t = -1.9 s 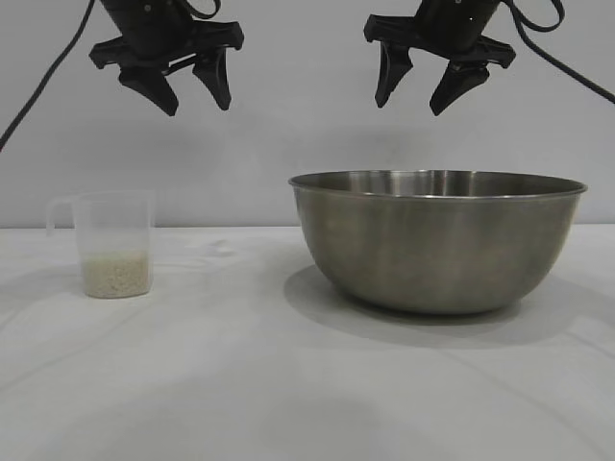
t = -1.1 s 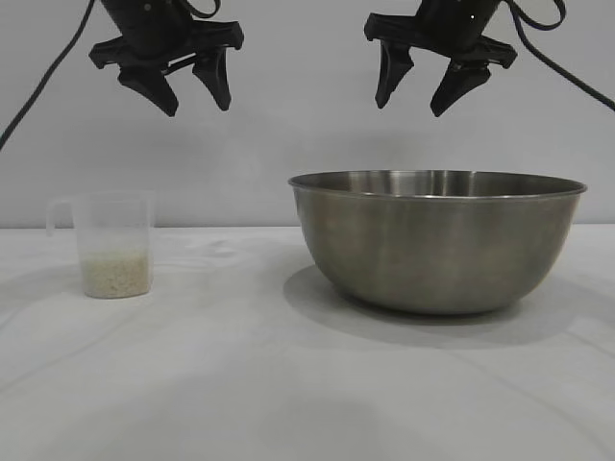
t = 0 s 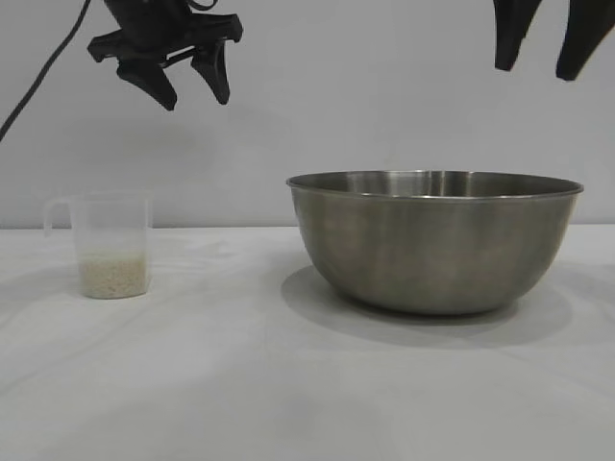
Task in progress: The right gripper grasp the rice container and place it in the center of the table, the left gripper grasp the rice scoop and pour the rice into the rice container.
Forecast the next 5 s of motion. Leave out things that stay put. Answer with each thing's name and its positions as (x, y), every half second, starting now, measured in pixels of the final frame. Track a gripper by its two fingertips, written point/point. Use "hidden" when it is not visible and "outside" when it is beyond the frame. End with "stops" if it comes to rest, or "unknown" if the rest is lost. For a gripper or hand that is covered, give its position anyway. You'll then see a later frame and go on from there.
stainless steel bowl: (436, 241) (436, 241) (420, 242) (400, 243) (383, 244) stops
left gripper: (170, 109)/(225, 104) (170, 108)/(224, 102) (170, 108)/(224, 102) (169, 108)/(223, 102) (169, 108)/(223, 103) (168, 109)/(222, 104) (168, 108)/(222, 103) (167, 104)/(221, 99) (166, 100)/(220, 96) (165, 97)/(219, 93) (160, 73)/(214, 71)
right gripper: (503, 69)/(565, 80) (518, 135)/(585, 146) (513, 169)/(564, 178) (502, 196)/(533, 201) (493, 218)/(510, 220) (468, 156)/(548, 168) (529, 55)/(607, 61) outside outside outside outside

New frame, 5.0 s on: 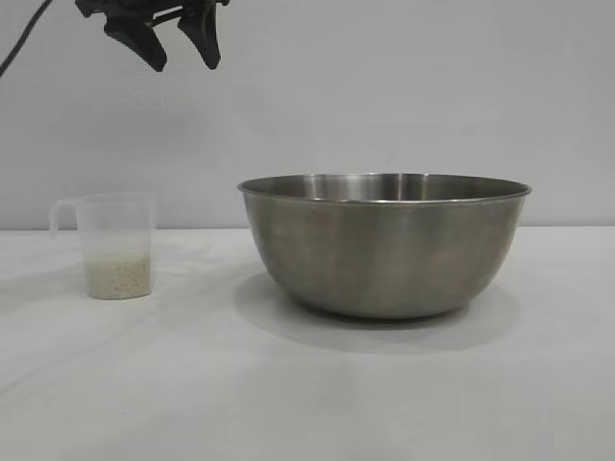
left gripper: (160, 71)/(213, 69) (118, 22)/(176, 18) (39, 65)/(86, 63) outside outside outside (3, 209)/(38, 175) (0, 250)/(33, 234) (28, 271)/(56, 243) (63, 264)/(81, 240) (65, 260)/(85, 237)

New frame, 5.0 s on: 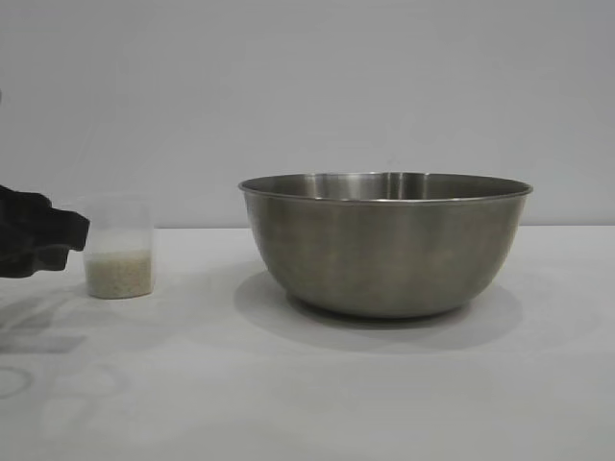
clear plastic measuring cup: (108, 245) (108, 245) (128, 245) (123, 245) (134, 243) (157, 215) (227, 83) (280, 46) (294, 56) (311, 42) (360, 37)
left gripper: (65, 259)/(86, 236) (73, 257)/(98, 242) (93, 233)/(120, 219) (89, 244)/(117, 234) (102, 236)/(133, 226) (135, 190)/(165, 183) (214, 54)/(231, 52) (295, 3)/(304, 1) (337, 15)/(344, 5) (365, 5)/(370, 0) (408, 0)/(414, 0)

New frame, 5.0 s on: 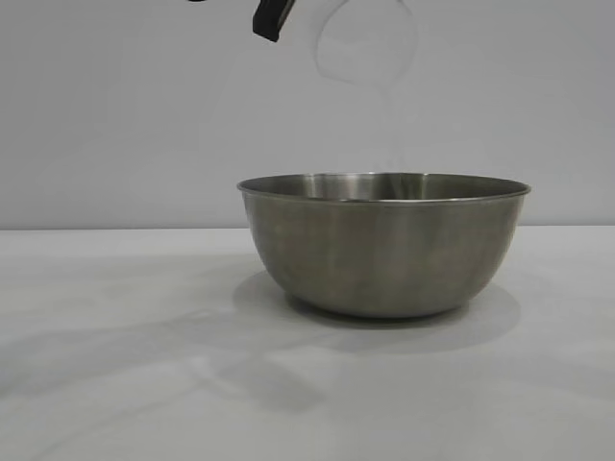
clear plastic measuring cup: (360, 37) (356, 37) (307, 14) (201, 43) (113, 98) (104, 180) (110, 240) (125, 245) stops
left gripper: (408, 0)/(414, 0) (406, 0)/(411, 0) outside (156, 38)/(190, 15) (86, 82)/(107, 62) (81, 168)/(100, 152) (81, 230)/(101, 215) (80, 243)/(96, 228) (73, 205)/(82, 189) (73, 31)/(82, 15) outside

